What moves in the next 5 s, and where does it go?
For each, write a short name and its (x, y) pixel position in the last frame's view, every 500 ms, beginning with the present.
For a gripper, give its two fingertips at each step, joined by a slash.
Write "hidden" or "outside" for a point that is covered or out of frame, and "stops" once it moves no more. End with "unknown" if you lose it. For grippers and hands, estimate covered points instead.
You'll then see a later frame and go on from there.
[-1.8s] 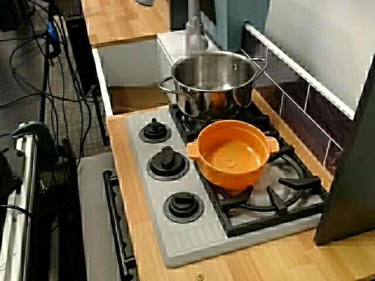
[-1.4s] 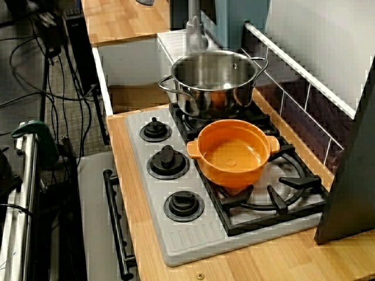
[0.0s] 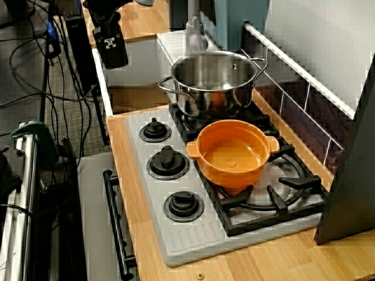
orange two-handled pot: (233, 153) (233, 153) (233, 153) (233, 153) (233, 153) (233, 153) (233, 153) (233, 154) (237, 155) (242, 142) (243, 114)
black robot gripper: (117, 67)/(109, 47) (144, 79)/(134, 57) (204, 98)/(189, 76) (214, 116)/(197, 92) (223, 134)/(205, 109) (225, 134)/(207, 110) (234, 151)/(217, 125) (235, 153)/(220, 130) (229, 138)/(227, 134) (229, 124)/(226, 120) (229, 95)/(227, 91)

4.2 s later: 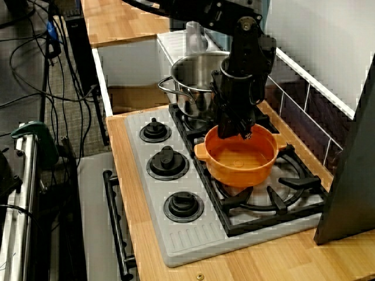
orange two-handled pot: (241, 155) (242, 134) (244, 98) (233, 63) (224, 45) (218, 34) (229, 33) (240, 44) (248, 67) (246, 88) (231, 90)
black robot gripper: (228, 137)/(226, 133) (229, 115)/(227, 111) (229, 80)/(227, 76) (217, 49)/(215, 45) (208, 33)/(205, 30) (200, 22)/(198, 19) (208, 19)/(206, 16) (218, 27)/(216, 24) (226, 47)/(224, 43) (237, 63)/(236, 59) (229, 64)/(230, 61)

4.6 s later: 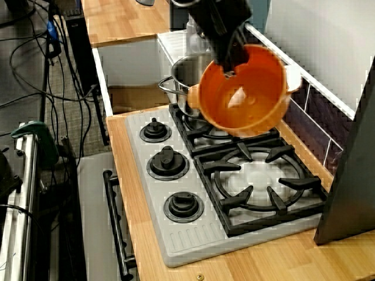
orange two-handled pot: (244, 91) (228, 89) (211, 88) (195, 85) (180, 76) (189, 68) (223, 80) (252, 119) (251, 152) (227, 153) (229, 150)
black robot gripper: (239, 64)/(240, 60) (226, 64)/(228, 61) (213, 64)/(216, 61) (199, 62)/(202, 59) (186, 55)/(188, 52) (190, 48)/(191, 44) (221, 59)/(221, 54) (246, 97)/(246, 93) (246, 130)/(246, 126) (238, 131)/(239, 127) (245, 130)/(247, 126)

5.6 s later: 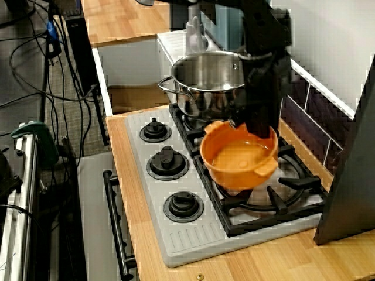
orange two-handled pot: (239, 155) (244, 164) (246, 166) (246, 166) (246, 166) (246, 166) (246, 166) (246, 166) (246, 166) (246, 165) (246, 159)
black robot gripper: (260, 136)/(264, 133) (259, 147)/(263, 144) (254, 153)/(281, 132) (252, 152)/(280, 132) (250, 153)/(279, 133) (243, 156)/(274, 137) (221, 163)/(254, 146) (199, 162)/(234, 145) (202, 175)/(235, 157) (207, 185)/(234, 170) (215, 187)/(221, 183)

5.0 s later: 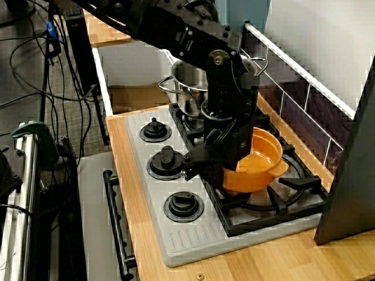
orange two-handled pot: (246, 159) (244, 151) (259, 133) (271, 113) (268, 104) (244, 97) (231, 95) (221, 117) (210, 119) (223, 131) (238, 156)
black robot gripper: (215, 187)/(221, 183) (213, 175)/(219, 172) (227, 156)/(232, 152) (236, 138)/(242, 135) (234, 135)/(240, 131) (222, 131)/(225, 126) (221, 132)/(223, 126) (211, 151)/(213, 145) (200, 149)/(203, 144) (210, 161)/(213, 156) (223, 186)/(227, 180)

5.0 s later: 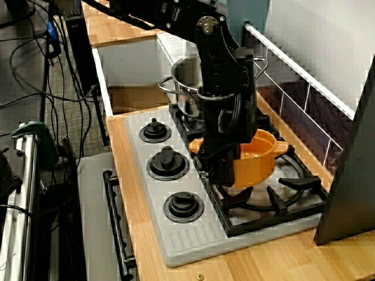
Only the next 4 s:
orange two-handled pot: (238, 156) (236, 152) (234, 155) (232, 159) stops
black robot gripper: (223, 186)/(227, 180) (225, 184)/(228, 179) (215, 181)/(223, 168) (202, 178)/(217, 154) (203, 157)/(217, 132) (209, 142)/(219, 117) (211, 144)/(219, 119) (211, 150)/(219, 125) (211, 154)/(219, 128)

